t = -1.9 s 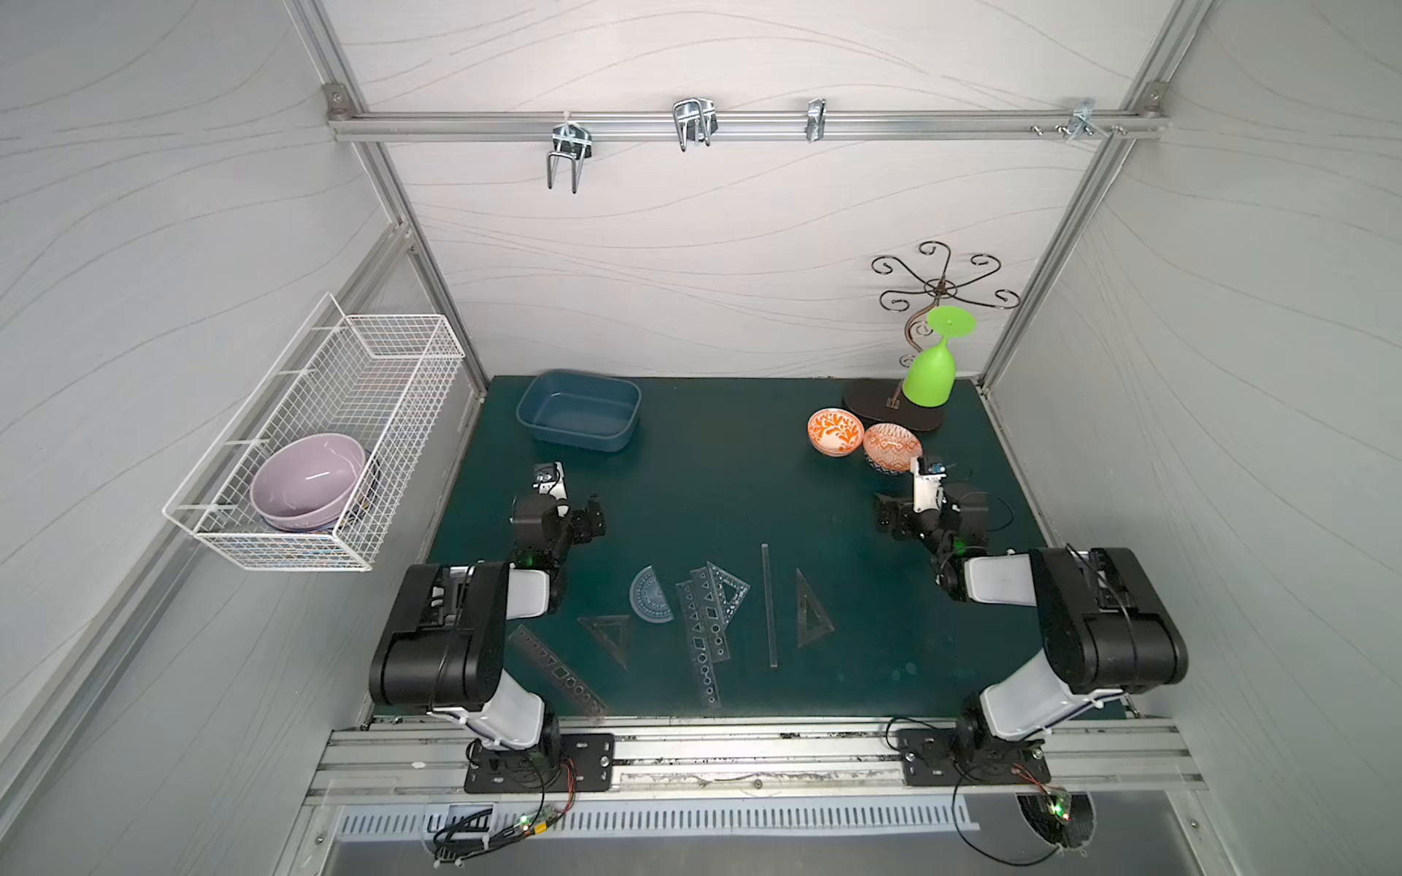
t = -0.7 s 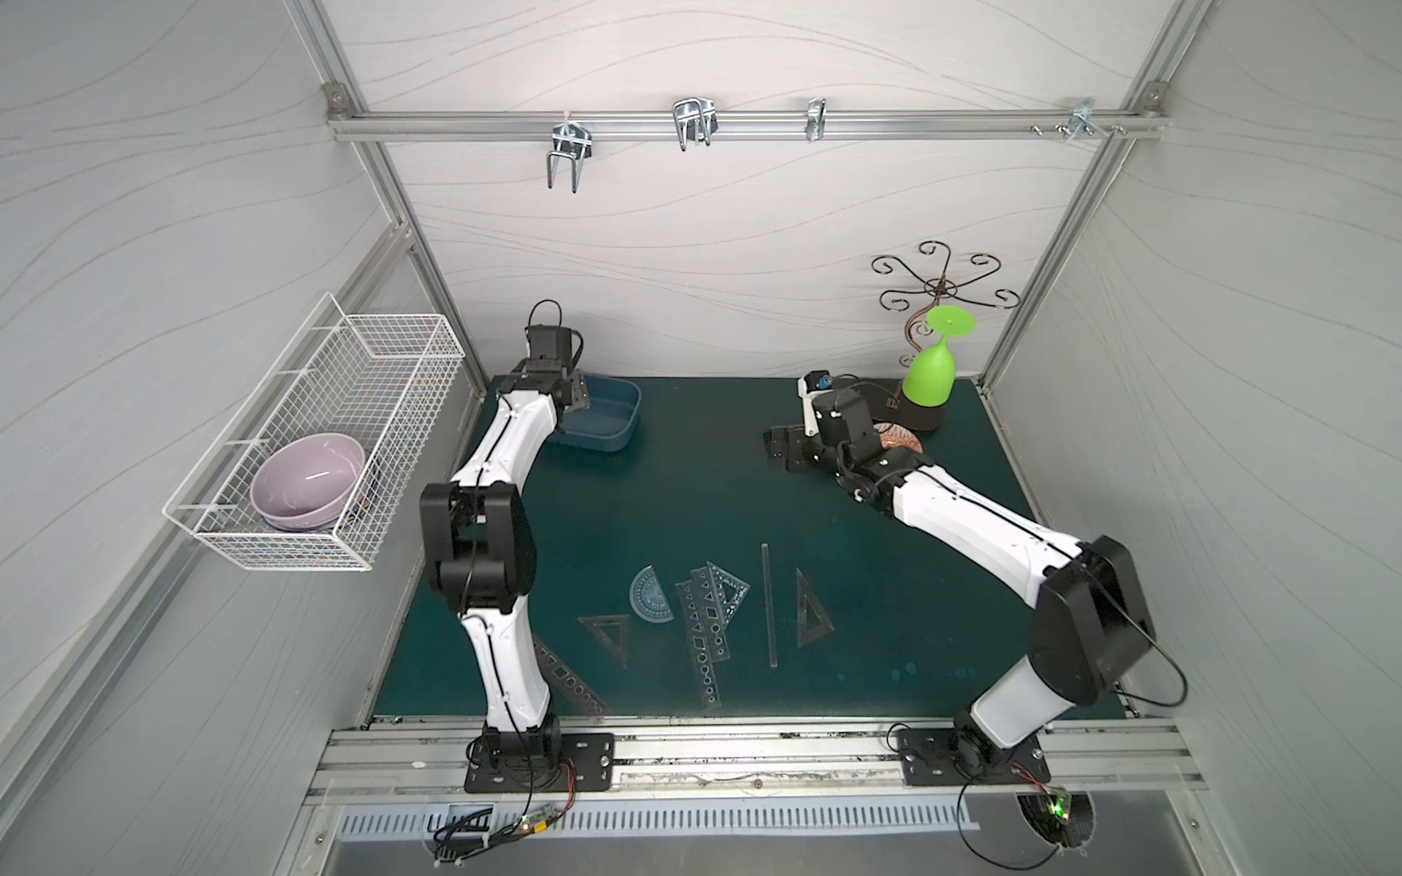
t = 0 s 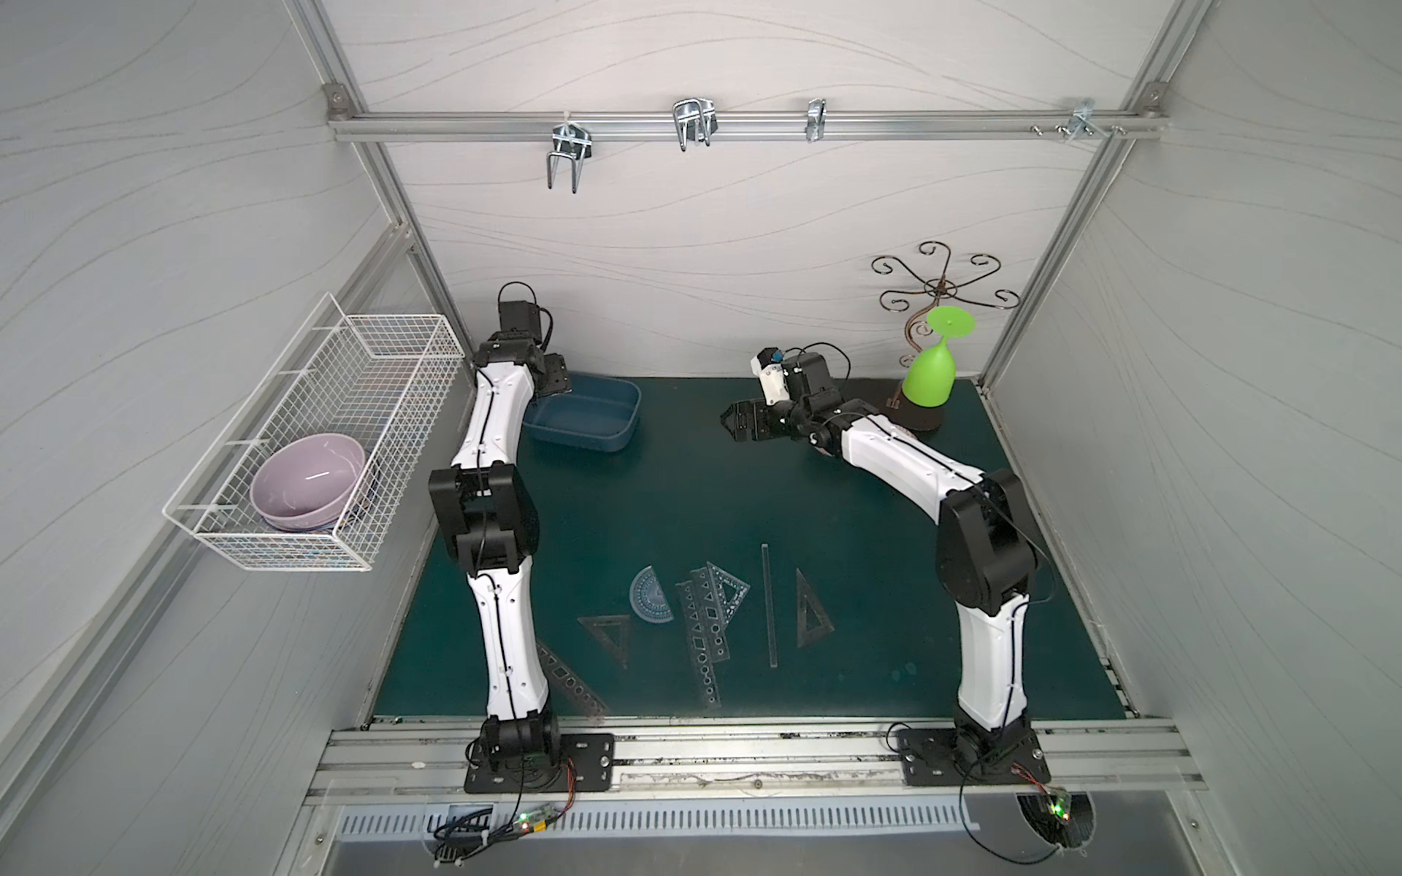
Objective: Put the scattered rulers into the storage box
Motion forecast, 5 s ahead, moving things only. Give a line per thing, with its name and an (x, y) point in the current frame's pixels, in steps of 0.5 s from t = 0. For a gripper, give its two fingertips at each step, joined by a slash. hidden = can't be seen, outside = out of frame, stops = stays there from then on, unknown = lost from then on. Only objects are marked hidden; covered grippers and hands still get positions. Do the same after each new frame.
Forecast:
blue storage box: (578, 410) (578, 410) (578, 410) (580, 409) (585, 408) (600, 405) (655, 420) (688, 469) (687, 470) (686, 471) (700, 467)
left gripper: (567, 368)/(563, 388) (552, 372)/(547, 390) (541, 379)/(533, 397) (536, 391)/(529, 406) (543, 395)/(535, 407) (561, 399)/(552, 412) (611, 401)/(602, 412) (642, 456)/(633, 469) (636, 456)/(627, 472) (637, 458)/(627, 477) (658, 465)/(647, 483)
right gripper: (721, 414)/(727, 431) (713, 422)/(720, 438) (709, 426)/(718, 441) (710, 425)/(719, 441) (711, 427)/(720, 442) (712, 427)/(721, 442) (721, 423)/(729, 438) (743, 442)/(749, 458) (732, 458)/(738, 474) (721, 466)/(727, 482) (733, 448)/(740, 464)

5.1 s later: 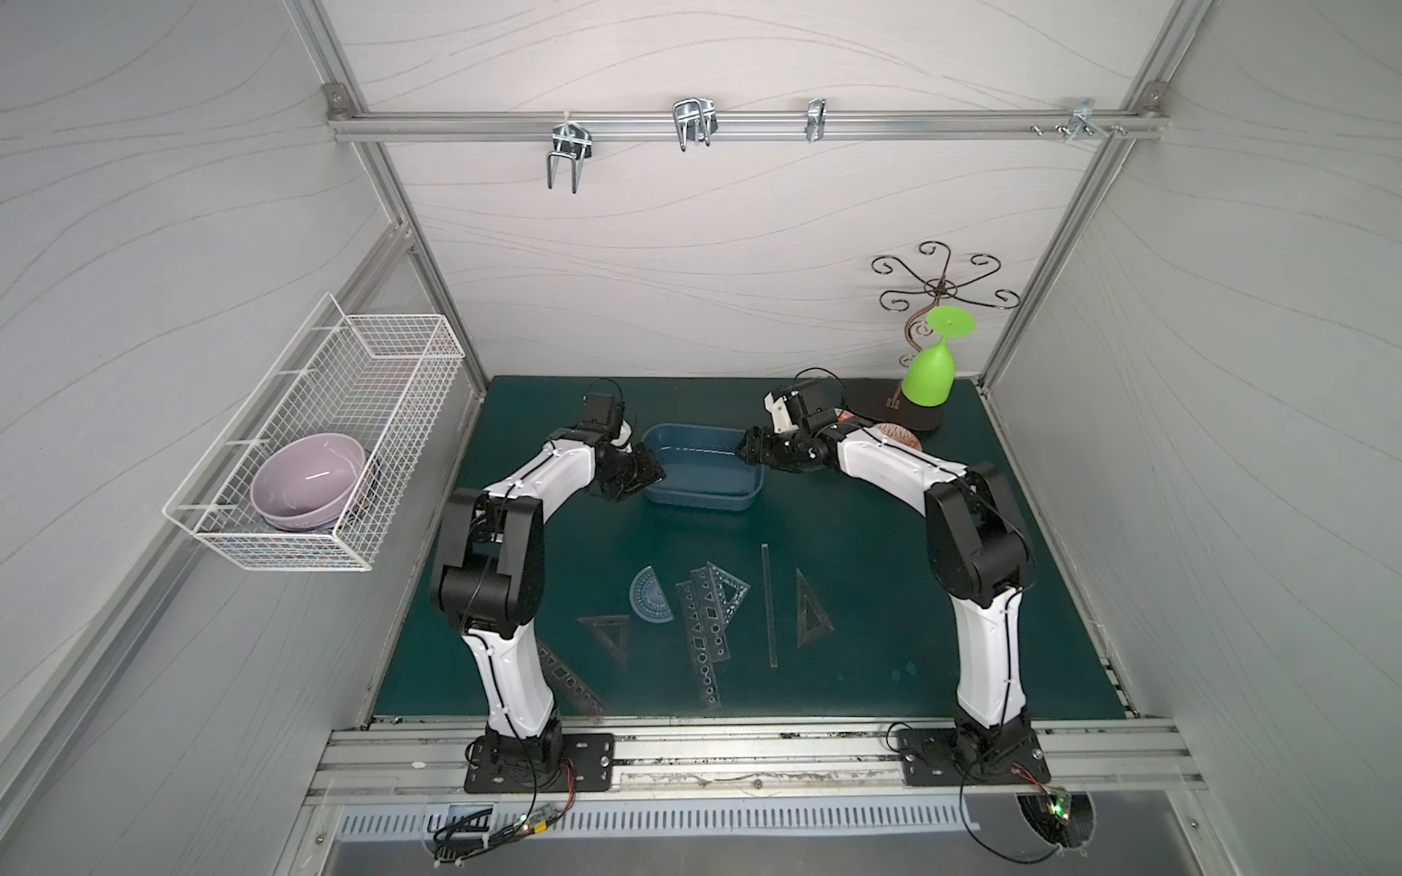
left gripper: (662, 466)/(651, 484) (669, 476)/(659, 491) (673, 477)/(664, 493) (662, 480)/(655, 495) (648, 502)/(644, 517) (641, 507)/(639, 522) (641, 520)/(639, 537) (637, 532)/(637, 550) stops
right gripper: (736, 445)/(743, 460) (741, 443)/(748, 459) (749, 440)/(756, 456) (727, 480)/(734, 495) (712, 517)/(721, 532) (723, 504)/(732, 519) (757, 558)/(769, 575) (760, 598)/(778, 609) (758, 604)/(775, 611) (762, 609)/(771, 611) (762, 590)/(770, 592)

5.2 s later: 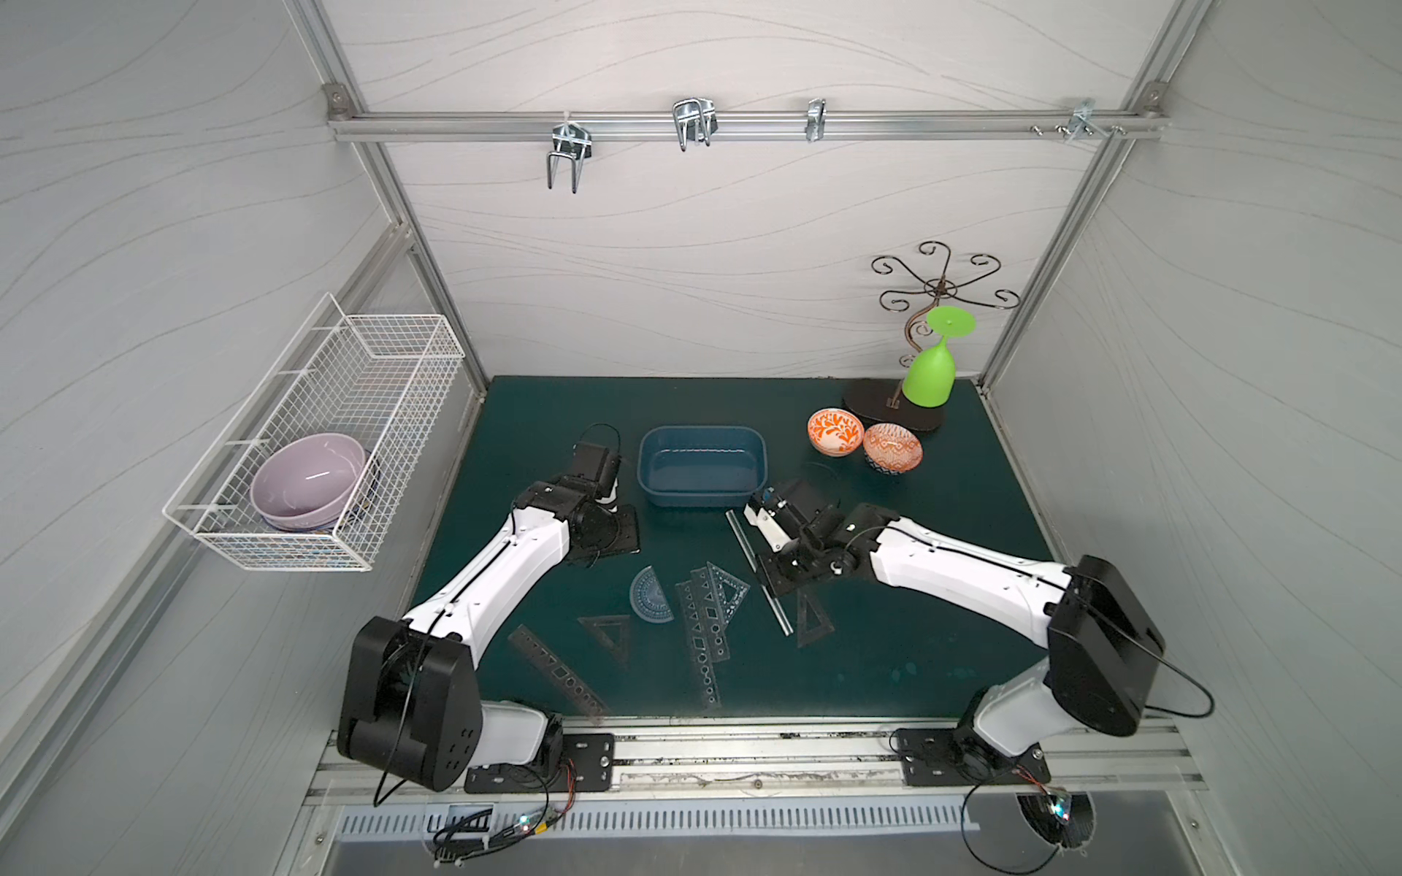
thin clear straight ruler: (758, 572) (722, 470) (707, 449) (702, 452) (699, 456) stops
left gripper: (637, 532)/(637, 550) (639, 512)/(639, 530) (633, 505)/(633, 522) (631, 505)/(631, 522) (631, 506)/(631, 523) (634, 509)/(634, 527) (638, 515)/(638, 533) (646, 526)/(646, 543) stops
right gripper: (762, 583)/(769, 585) (729, 478)/(736, 482) (721, 456)/(726, 462) (719, 457)/(722, 465) (716, 460)/(719, 469) (711, 451)/(719, 466) (714, 451)/(727, 467) (760, 507)/(772, 525) (789, 572)/(801, 589) (794, 614)/(808, 629) (790, 616)/(806, 629)

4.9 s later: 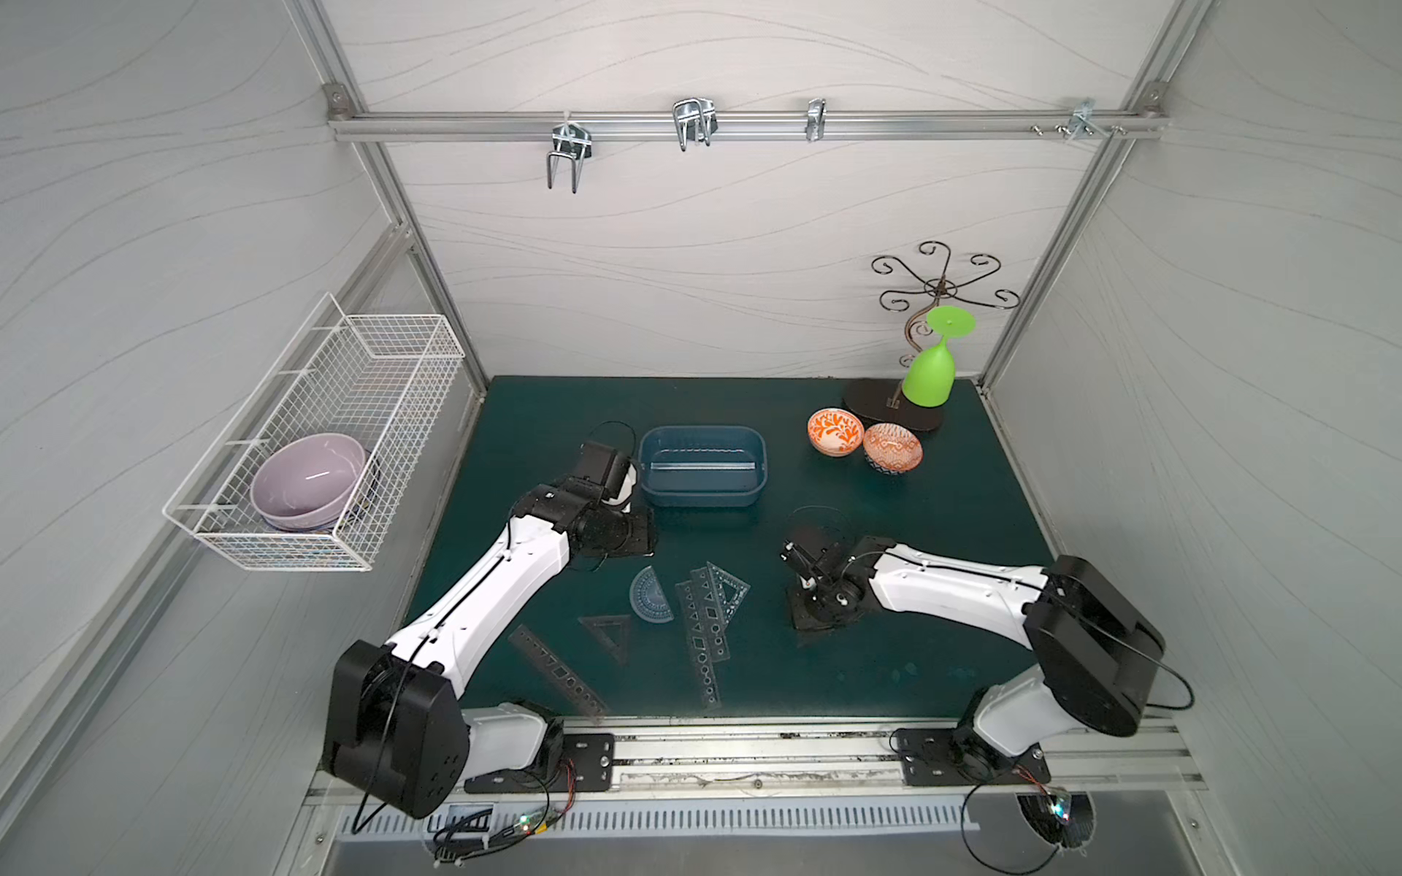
dark narrow triangle ruler: (810, 613) (810, 613) (810, 613) (810, 613) (799, 609) (793, 607) stops
left gripper: (651, 534)/(651, 552) (651, 534)/(651, 552) (651, 534)/(651, 552) (653, 534)/(653, 552) (662, 538)/(661, 555) (685, 562)/(681, 579) (727, 588)/(720, 604) (737, 597)/(730, 612) (740, 602)/(734, 618) stops
right gripper: (791, 615)/(806, 629) (789, 618)/(804, 629) (791, 618)/(804, 629) (791, 611)/(804, 620) (784, 600)/(797, 609) (786, 587)/(796, 601) (809, 604)/(816, 619) (804, 609)/(812, 622) (813, 598)/(819, 613) (797, 589)/(806, 602) (798, 589)/(807, 602)

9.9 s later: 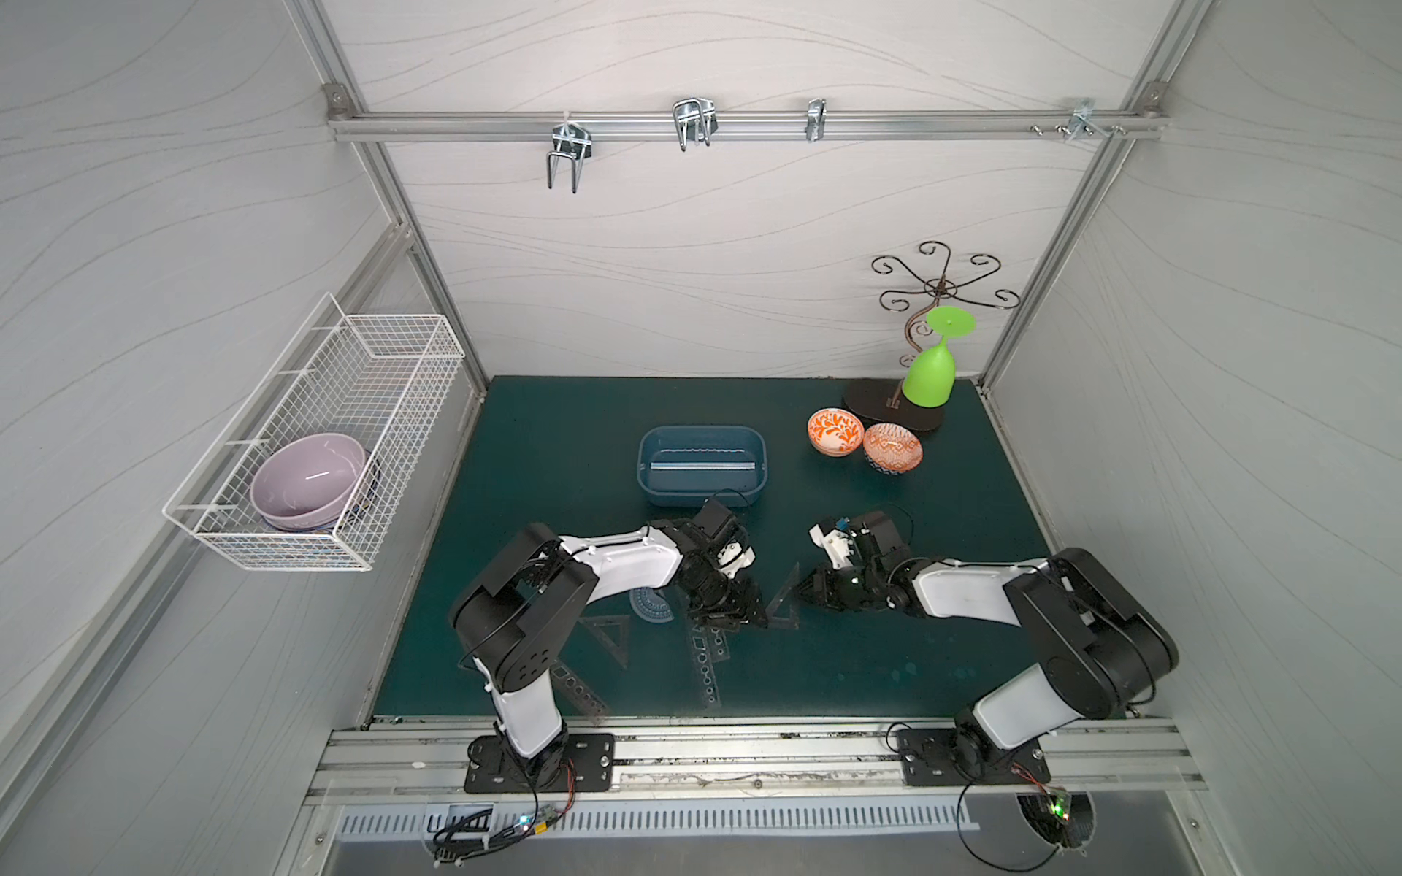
dark narrow triangle ruler: (784, 602) (784, 602) (784, 602) (784, 602) (784, 602) (786, 602) (784, 602) (766, 578) (765, 567) stops
left gripper: (769, 613)/(765, 626) (769, 613)/(765, 624) (771, 613)/(767, 624) (771, 613)/(767, 624) (773, 613)/(769, 624) (779, 617)/(777, 624) (776, 620)/(774, 626) (755, 595)/(753, 602) (750, 587)/(748, 593) stops
right gripper: (793, 585)/(802, 596) (793, 585)/(802, 596) (795, 587)/(804, 598) (795, 587)/(804, 598) (795, 587)/(804, 598) (797, 587)/(806, 598) (808, 585)/(814, 598) (810, 540)/(821, 555) (783, 526)/(794, 543) (767, 526)/(780, 541) (769, 521)/(780, 537)

